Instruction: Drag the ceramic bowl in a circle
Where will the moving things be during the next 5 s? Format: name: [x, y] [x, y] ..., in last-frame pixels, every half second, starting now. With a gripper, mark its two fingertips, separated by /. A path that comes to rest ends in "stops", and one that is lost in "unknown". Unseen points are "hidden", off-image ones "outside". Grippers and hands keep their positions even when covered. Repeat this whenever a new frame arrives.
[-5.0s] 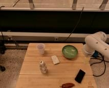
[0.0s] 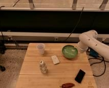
robot's right gripper: [80, 60]/[75, 49] [80, 60]/[74, 49] [80, 60]/[74, 50] [80, 60]/[73, 50] [79, 60]/[73, 51] [79, 61]/[72, 51] [79, 61]/[72, 52] [78, 61]/[71, 52] [78, 61]/[71, 53] [77, 62]/[70, 53] [77, 62]/[69, 53]

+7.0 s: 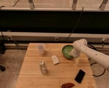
green ceramic bowl: [70, 52] [69, 52] [68, 53] [67, 53] [66, 54] [65, 54] [64, 55] [63, 55] [63, 55] [62, 56] [62, 56]
white rectangular sponge: [55, 60] [55, 60] [55, 60] [55, 60] [55, 60] [55, 60] [55, 60] [55, 60] [54, 60] [54, 61] [53, 61]
robot's right gripper: [75, 64]/[69, 56] [73, 62]/[70, 59] [73, 61]/[71, 59] [73, 61]/[71, 58] [72, 61]/[70, 59] [71, 61]/[69, 59] [70, 62]/[68, 60] [69, 63]/[67, 61] [69, 63]/[67, 61] [68, 63]/[66, 61] [68, 63]/[66, 61]

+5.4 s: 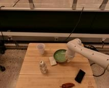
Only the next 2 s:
green ceramic bowl: [61, 56] [61, 55] [63, 56] [69, 57] [73, 55]
robot's right gripper: [68, 62]/[66, 60] [67, 62]/[65, 60] [70, 63]/[68, 61] [76, 65]/[74, 63] [80, 63]/[78, 61]

